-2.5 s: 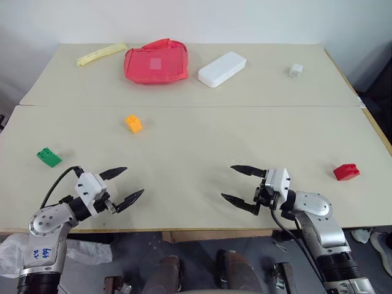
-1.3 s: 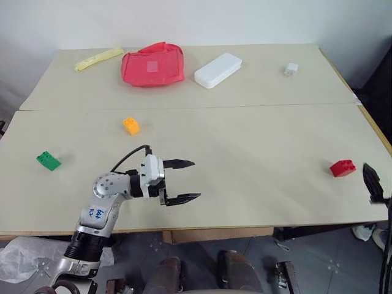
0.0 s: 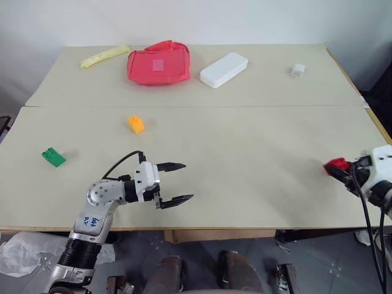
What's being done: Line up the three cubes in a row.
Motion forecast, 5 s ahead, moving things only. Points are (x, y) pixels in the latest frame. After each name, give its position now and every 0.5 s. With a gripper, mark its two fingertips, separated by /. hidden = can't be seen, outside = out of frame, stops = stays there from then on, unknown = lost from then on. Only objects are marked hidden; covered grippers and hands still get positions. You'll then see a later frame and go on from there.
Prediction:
red cube: (336, 167) (247, 164) (216, 174) (213, 176) (213, 177) (215, 178) stops
green cube: (54, 157) (49, 159) (49, 158) (49, 158) (49, 158) (53, 155) (55, 154) (58, 152) (99, 126) (183, 178) (184, 174)
left gripper: (186, 166)/(194, 195) (161, 166)/(173, 192) (151, 171)/(165, 197) (117, 178)/(136, 196) (37, 196)/(69, 194) (18, 189)/(50, 177) (31, 170)/(58, 159) (49, 149)/(64, 144) (87, 123)/(102, 126) (184, 170)/(183, 183) (185, 166)/(183, 179)
right gripper: (336, 162)/(323, 166) (245, 156)/(237, 170) (213, 166)/(211, 182) (213, 163)/(211, 183) (222, 149)/(219, 181) (223, 151)/(218, 183) (219, 149)/(213, 183) (213, 145)/(206, 179) (232, 152)/(224, 184) (257, 149)/(243, 179) (263, 154)/(247, 183)

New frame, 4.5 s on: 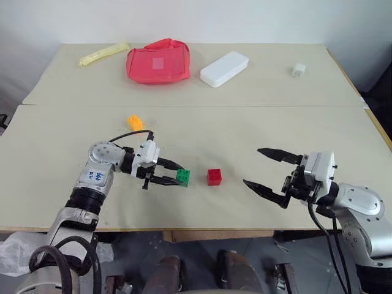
orange-yellow cube: (135, 123) (139, 123) (137, 123) (133, 124) (134, 123) (135, 123) (134, 123) (135, 145) (137, 167) (141, 174) (141, 175)
left gripper: (184, 170)/(183, 183) (185, 166)/(183, 179) (182, 168)/(179, 182) (149, 145)/(156, 170) (114, 129)/(133, 147) (103, 115)/(126, 126) (124, 115)/(144, 126) (129, 138)/(141, 150) (134, 160)/(139, 174) (138, 166)/(140, 182) (139, 165)/(140, 185)
right gripper: (257, 149)/(243, 179) (263, 154)/(247, 183) (261, 163)/(251, 194) (249, 157)/(241, 190) (237, 151)/(228, 184) (231, 145)/(221, 178) (236, 153)/(224, 184) (237, 157)/(226, 188) (239, 161)/(229, 192) (241, 163)/(232, 196) (242, 164)/(234, 197)

